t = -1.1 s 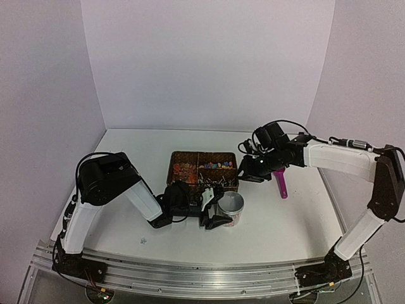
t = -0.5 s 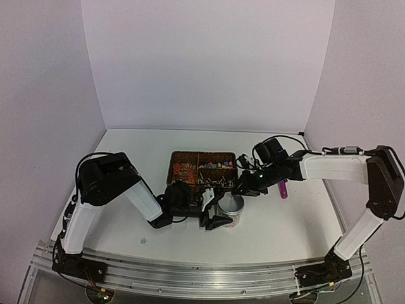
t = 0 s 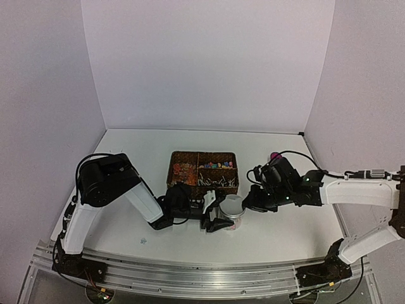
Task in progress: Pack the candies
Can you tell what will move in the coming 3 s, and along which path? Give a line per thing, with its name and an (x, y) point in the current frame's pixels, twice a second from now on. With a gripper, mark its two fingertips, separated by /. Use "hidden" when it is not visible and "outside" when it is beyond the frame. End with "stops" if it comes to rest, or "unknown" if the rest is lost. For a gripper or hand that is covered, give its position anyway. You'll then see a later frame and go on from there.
robot's left gripper: (229, 203)/(232, 222) (227, 200)/(232, 218) (227, 201)/(231, 220) (228, 201)/(230, 225) (224, 190)/(224, 218) (155, 142)/(170, 155) (89, 174)/(110, 174)
robot's right gripper: (242, 204)/(244, 205) (231, 228)/(234, 229) (247, 201)/(253, 205) (256, 191)/(267, 197) (250, 178)/(272, 188) (281, 150)/(302, 161) (291, 159)/(313, 161)

